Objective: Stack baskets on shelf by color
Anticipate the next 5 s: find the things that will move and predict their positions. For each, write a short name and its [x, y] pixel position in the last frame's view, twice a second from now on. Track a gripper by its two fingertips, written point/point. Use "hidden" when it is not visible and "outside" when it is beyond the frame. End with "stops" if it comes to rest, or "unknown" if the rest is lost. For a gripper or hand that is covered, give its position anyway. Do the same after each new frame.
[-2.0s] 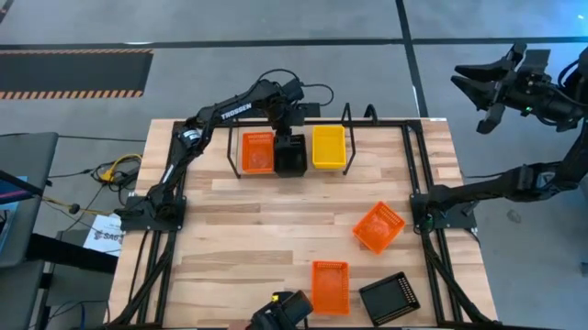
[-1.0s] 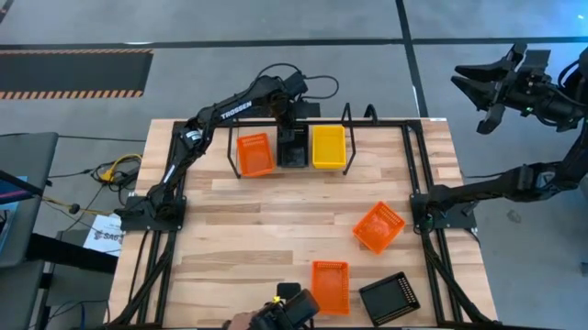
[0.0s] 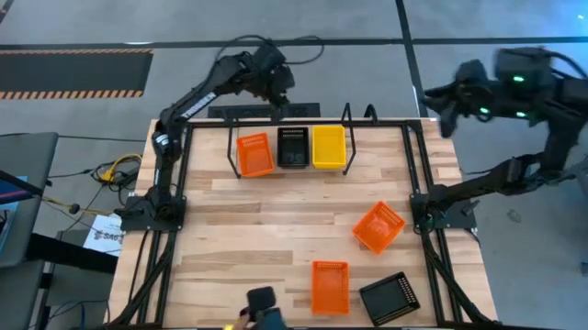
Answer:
orange plastic basket: [379, 227] [379, 227] [379, 227] [379, 227] [378, 228] [373, 224] [367, 208] [378, 126] [377, 103] [382, 103] [374, 95]
robot's left gripper: [286, 93]/[289, 102] [267, 88]/[269, 98] [267, 88]/[269, 98] [269, 88]/[271, 98] [268, 89]/[271, 99] [268, 89]/[271, 99] [268, 90]/[271, 99] [287, 85]/[291, 94] [340, 87]/[342, 92] [354, 87]/[353, 93] [355, 87]/[358, 96]
robot's right gripper: [415, 101]/[420, 94] [380, 150]/[385, 145] [397, 197]/[404, 194] [390, 214]/[400, 209] [380, 215]/[390, 209] [385, 217]/[392, 213] [384, 200]/[384, 199] [401, 126]/[401, 125] [402, 104]/[402, 104] [407, 104]/[407, 104] [403, 90]/[403, 89]

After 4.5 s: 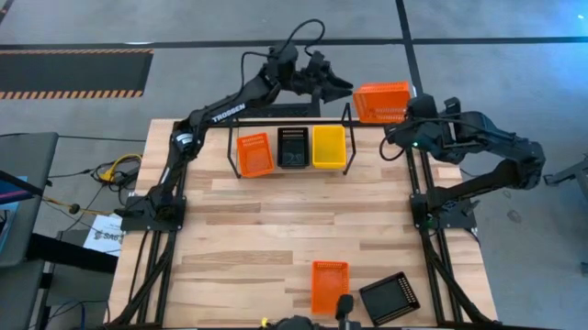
orange plastic basket: [382, 103] [374, 95] [365, 87] [354, 88] [307, 110] [266, 119] [257, 123] [260, 137] [257, 143] [249, 147] [243, 154]
robot's left gripper: [354, 87]/[353, 93] [355, 87]/[358, 96] [351, 73]/[355, 81] [353, 77]/[353, 77] [337, 92]/[337, 92] [247, 98]/[247, 98] [255, 106]/[255, 106] [259, 120]/[259, 120] [254, 125]/[254, 125] [250, 120]/[250, 120] [238, 141]/[238, 141]
robot's right gripper: [407, 104]/[407, 104] [403, 90]/[403, 89] [381, 95]/[381, 95] [375, 97]/[378, 94] [411, 66]/[432, 54] [438, 62]/[455, 51] [430, 65]/[447, 54] [427, 66]/[444, 56] stops

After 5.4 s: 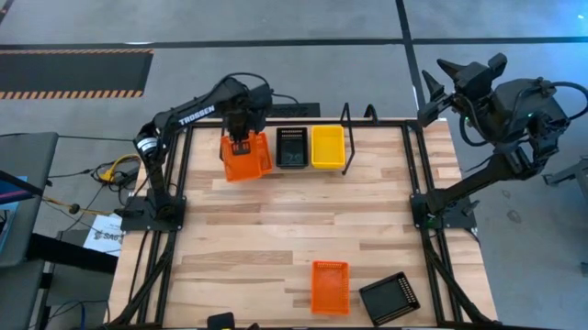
orange plastic basket: [242, 156] [248, 149] [249, 148] [250, 151] [250, 152] [251, 153] [252, 152] stops
robot's left gripper: [239, 139]/[239, 139] [250, 132]/[250, 132] [246, 127]/[246, 127] [245, 138]/[245, 138] [248, 137]/[248, 137] [248, 140]/[248, 140] [251, 140]/[251, 140] [253, 136]/[253, 139] [254, 132]/[255, 139] [249, 136]/[250, 143] [252, 132]/[253, 141]

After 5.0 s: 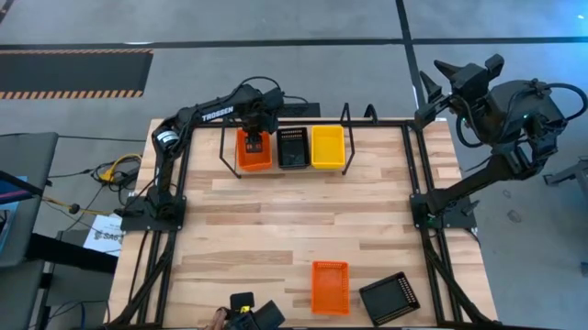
robot's left gripper: [252, 132]/[253, 141] [251, 131]/[252, 144] [255, 134]/[256, 146] [257, 127]/[259, 139] [257, 127]/[259, 140] [257, 127]/[259, 140] [258, 129]/[261, 142] [268, 130]/[271, 143] [312, 162]/[311, 170] [327, 168]/[326, 181] [295, 149]/[296, 166]
robot's right gripper: [419, 72]/[434, 62] [419, 72]/[434, 62] [419, 72]/[434, 62] [420, 72]/[434, 62] [420, 72]/[434, 62] [420, 72]/[434, 62] [419, 72]/[433, 62] [414, 74]/[428, 64] [409, 79]/[423, 67] [400, 92]/[411, 79] [387, 147]/[392, 137]

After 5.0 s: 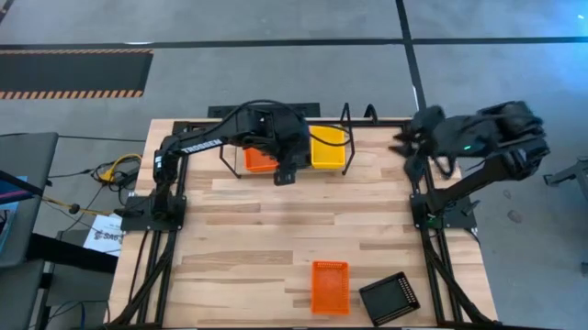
black plastic basket: [389, 299] [389, 299] [389, 299] [389, 299] [389, 299] [381, 288] [370, 261] [359, 215] [351, 170] [350, 147] [352, 140]
robot's left gripper: [295, 149]/[296, 166] [283, 163]/[281, 180] [284, 166]/[281, 183] [288, 165]/[285, 182] [288, 165]/[285, 182] [289, 162]/[289, 179] [302, 159]/[300, 174] [308, 161]/[308, 172] [310, 150]/[313, 160] [322, 143]/[327, 152] [330, 139]/[333, 145]
robot's right gripper: [387, 147]/[392, 137] [372, 210]/[377, 204] [409, 276]/[418, 273] [409, 295]/[423, 292] [404, 296]/[420, 292] [401, 288]/[405, 287] [401, 250]/[401, 249] [382, 203]/[382, 203] [373, 158]/[373, 157] [372, 130]/[372, 130] [372, 136]/[372, 136]

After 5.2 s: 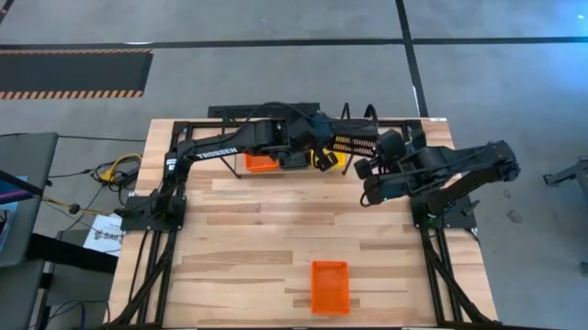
black plastic basket: [353, 138] [338, 151] [317, 155] [292, 154] [280, 126] [277, 119] [286, 141] [289, 152] stops
robot's left gripper: [331, 133]/[331, 133] [330, 133]/[330, 133] [294, 142]/[294, 142] [285, 133]/[285, 133] [268, 102]/[268, 102] [274, 95]/[274, 95] [285, 124]/[285, 124] [291, 132]/[291, 132] [290, 134]/[290, 134] [285, 135]/[285, 135] [296, 136]/[296, 136]
robot's right gripper: [370, 138]/[372, 137] [364, 141]/[377, 131] [381, 140]/[393, 124] [398, 173]/[402, 151] [402, 162]/[406, 142] [386, 146]/[396, 129] [365, 163]/[376, 145] [361, 168]/[371, 150] stops

